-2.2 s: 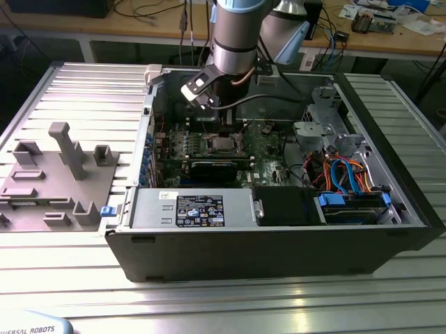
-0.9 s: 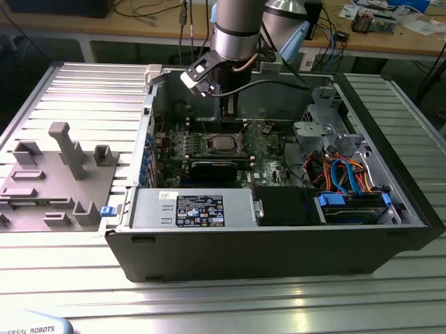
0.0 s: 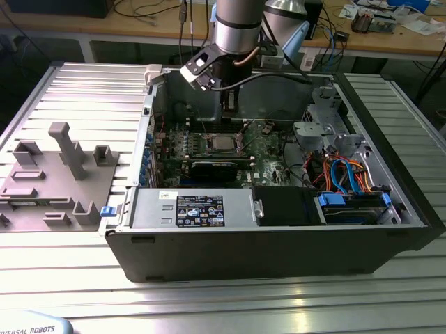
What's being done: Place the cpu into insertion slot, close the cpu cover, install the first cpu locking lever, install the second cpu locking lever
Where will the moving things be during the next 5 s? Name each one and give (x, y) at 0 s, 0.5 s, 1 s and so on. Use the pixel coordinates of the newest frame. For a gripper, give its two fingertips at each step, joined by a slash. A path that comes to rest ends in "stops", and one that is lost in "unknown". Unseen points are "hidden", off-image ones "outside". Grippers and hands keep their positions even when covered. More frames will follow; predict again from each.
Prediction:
gripper: (225, 123)/(225, 123) (225, 123)/(225, 123) (226, 123)/(226, 123) (230, 123)/(230, 123) (237, 123)/(237, 123) (246, 123)/(246, 123) (255, 124)/(255, 123) (263, 124)/(263, 124) (267, 126)/(267, 126) (266, 129)/(266, 129) (263, 130)/(263, 130)

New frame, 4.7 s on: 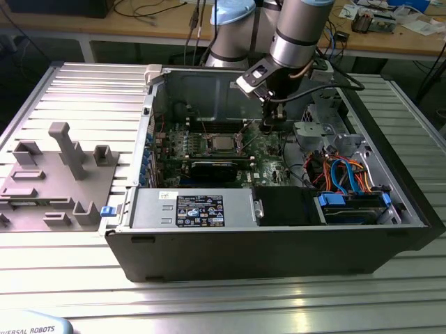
metal CPU cover: (246, 136) (244, 135) (241, 134) (239, 133) (234, 135) (227, 140) (224, 142) stops
gripper: (265, 130)/(265, 129) (261, 130)/(261, 130) (256, 130)/(256, 129) (251, 129)/(251, 129) (246, 129)/(246, 129) (240, 130)/(240, 129) (236, 131)/(236, 131) (234, 132)/(234, 132) (229, 134)/(229, 134) (225, 136)/(225, 136) (221, 139)/(221, 139)

